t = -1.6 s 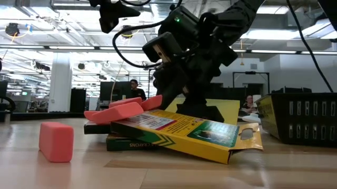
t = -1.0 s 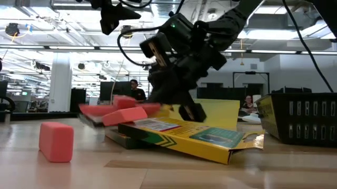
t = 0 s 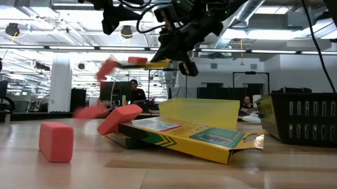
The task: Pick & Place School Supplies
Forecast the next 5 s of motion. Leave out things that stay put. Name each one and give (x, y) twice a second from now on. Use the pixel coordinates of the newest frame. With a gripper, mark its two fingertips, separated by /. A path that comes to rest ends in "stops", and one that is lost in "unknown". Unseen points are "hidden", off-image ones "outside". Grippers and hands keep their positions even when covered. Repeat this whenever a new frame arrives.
yellow and green crayon box: (143, 65) (144, 68) (144, 71) (159, 70) (188, 74) hidden hidden hidden hidden hidden hidden
pink eraser: (91, 112) (72, 118) (53, 124) (42, 128) stops
pink eraser: (107, 69) (100, 91) (93, 112) (88, 125) stops
robot's left gripper: (141, 17)/(142, 3) (141, 18)/(141, 4) (141, 17)/(142, 4) (139, 20)/(140, 7) (141, 20)/(142, 7) (142, 22)/(143, 9) (140, 25)/(140, 13) (109, 62)/(108, 47) (116, 100)/(118, 86) (125, 112)/(128, 96) (121, 131)/(125, 115)
robot's right gripper: (153, 63)/(153, 63) (153, 66)/(153, 66) (151, 62)/(151, 62) (169, 57)/(169, 57) (194, 65)/(194, 65) (196, 76)/(198, 76) (188, 64)/(196, 68) (185, 27)/(191, 32) (193, 4)/(198, 11) outside/(201, 6) outside/(199, 4)

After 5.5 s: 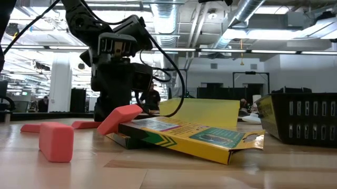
yellow and green crayon box: (131, 139) (132, 135) (143, 124) (165, 93) (181, 65) (182, 70) (195, 83) (191, 89) (183, 104) (181, 103) hidden
yellow and green crayon box: (190, 139) (197, 139) (216, 141) (240, 147) (252, 156) stops
pink eraser: (120, 119) (122, 119) (127, 121) (128, 131) (125, 139) stops
robot's left gripper: (120, 128)/(123, 110) (123, 119)/(126, 97) (133, 114)/(133, 114) (157, 61)/(157, 61) (168, 46)/(168, 46) (170, 52)/(170, 52) (191, 66)/(191, 66) (191, 71)/(193, 63) (184, 87)/(190, 73) (188, 74)/(194, 61) (193, 62)/(198, 49)
robot's right gripper: outside/(198, 2) outside/(198, 2) outside/(198, 2) outside outside outside outside outside outside outside outside

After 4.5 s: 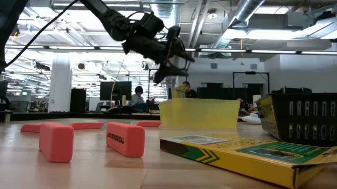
robot's left gripper: (188, 74)/(194, 61) (193, 62)/(198, 49) (189, 47)/(191, 32) (147, 22)/(149, 7) (125, 13)/outside outside stops

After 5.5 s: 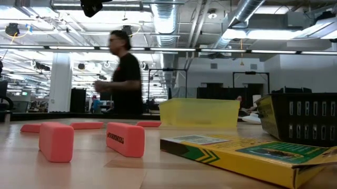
yellow and green crayon box: (252, 156) (252, 156) (243, 155) (205, 146) (177, 140) (157, 124) (187, 75) (170, 52) (171, 64) (177, 76) (182, 87)
pink eraser: (125, 139) (125, 139) (125, 139) (125, 139) (121, 141) (106, 150) stops
robot's right gripper: outside (316, 142)/outside outside (221, 130)/(265, 149) (222, 133)/(225, 135) (203, 115)/(203, 115) (182, 32)/(182, 32) (172, 23)/(172, 23) (176, 48)/(176, 48) (182, 62)/(182, 62) (188, 68)/(188, 68)

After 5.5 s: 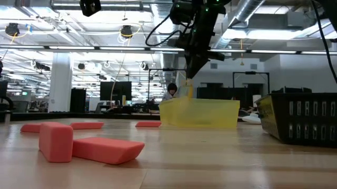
pink eraser: (56, 142) (56, 142) (56, 142) (56, 142) (56, 142) (56, 142) (56, 142) (56, 142) (55, 142) (57, 139) (78, 125)
pink eraser: (106, 150) (106, 150) (106, 150) (106, 150) (106, 150) (106, 150) (106, 150) (106, 150) (106, 150) (108, 150) (121, 148)
robot's left gripper: outside outside (119, 14)/outside (100, 47)/(80, 34) (78, 59)/(38, 45) (88, 89)/(46, 81) (84, 94)/(37, 84) (75, 128)/(21, 122) (75, 137)/(21, 132) (53, 134)/(33, 131) (56, 133)/(52, 132)
robot's right gripper: (188, 79)/(190, 79) (182, 70)/(193, 73) outside/(195, 7) outside outside outside outside outside outside stops

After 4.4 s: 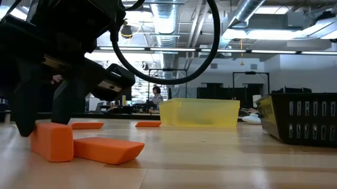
pink eraser: (52, 142) (74, 127) (96, 113) (131, 55) (151, 0) hidden hidden hidden hidden hidden hidden
pink eraser: (106, 150) (119, 149) (132, 147) (140, 146) stops
robot's left gripper: (55, 134)/(30, 131) (54, 133)/(48, 133) (87, 127)/(85, 127) (122, 59)/(121, 58) outside outside outside outside outside stops

